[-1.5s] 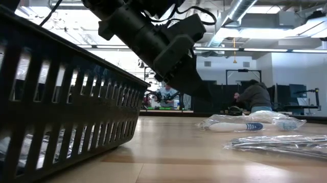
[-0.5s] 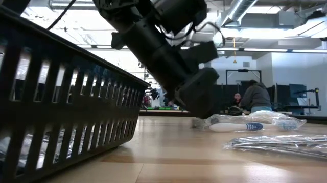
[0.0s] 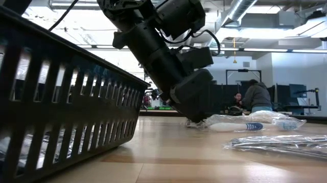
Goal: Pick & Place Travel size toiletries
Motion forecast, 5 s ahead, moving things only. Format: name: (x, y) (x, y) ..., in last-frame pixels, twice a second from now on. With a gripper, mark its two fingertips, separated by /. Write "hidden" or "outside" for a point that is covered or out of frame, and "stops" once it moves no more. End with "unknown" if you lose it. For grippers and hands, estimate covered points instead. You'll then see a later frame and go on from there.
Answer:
clear packet of dark items: (200, 123) (158, 94) (115, 65) (77, 57) (61, 123) (72, 139) stops
robot's left gripper: (199, 125)/(201, 126) (178, 67)/(179, 67) (85, 25)/(81, 21) (71, 63)/(64, 59) (90, 96)/(85, 95) (98, 114)/(86, 115) (95, 79)/(83, 75) (95, 18)/(82, 4) (102, 18)/(91, 5) (82, 2)/outside (99, 1)/outside
robot's right gripper: outside outside outside outside outside outside outside outside outside outside outside/(258, 3)

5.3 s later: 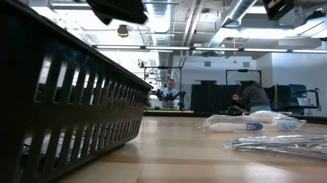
clear packet of white items: (267, 116) (267, 116) (267, 116) (267, 116) (267, 116) (267, 116) (267, 116) (261, 116) (259, 116) (259, 115) (259, 112)
robot's left gripper: (145, 20)/(142, 12) (178, 46)/(181, 42) outside outside outside outside outside stops
robot's right gripper: outside outside (228, 21)/(229, 28) (228, 70)/(231, 74) (259, 75)/(259, 75) (281, 105)/(280, 100) (275, 113)/(273, 100) (274, 121)/(272, 107) (271, 123)/(269, 109) (271, 120)/(271, 117) (269, 110)/(269, 110)

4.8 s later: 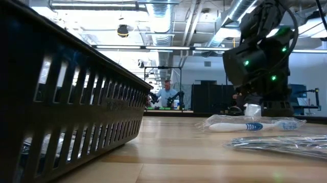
robot's right gripper: (272, 118)/(272, 117) (248, 69)/(248, 69) outside outside outside outside outside outside outside outside outside

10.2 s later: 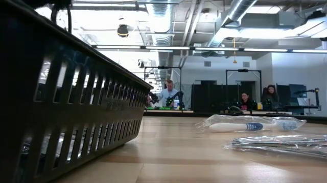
robot's left gripper: outside (51, 66)/(51, 66) (51, 98)/(51, 98) (35, 78)/(35, 78) (29, 79)/(29, 79) outside (63, 81)/(63, 81) (36, 105)/(36, 105) (25, 102)/(25, 102) (87, 92)/(87, 92) (76, 114)/(76, 114)

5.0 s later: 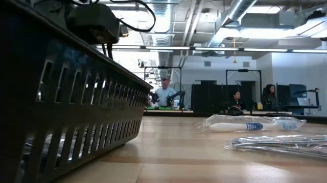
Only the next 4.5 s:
black slotted basket: (68, 97) (65, 90) (64, 87) (64, 87) (64, 87) (64, 87) (63, 88) (57, 89) (55, 91) (50, 103)
clear packet of dark items: (72, 140) hidden hidden hidden hidden hidden hidden hidden hidden (49, 138)
robot's left gripper: (76, 114)/(76, 114) (72, 104)/(72, 104) (49, 82)/(49, 82) (15, 110)/(15, 110) (45, 87)/(45, 87) (138, 51)/(138, 51) (160, 71)/(160, 71) (140, 65)/(140, 65) (165, 95)/(165, 95) (146, 48)/(146, 48)

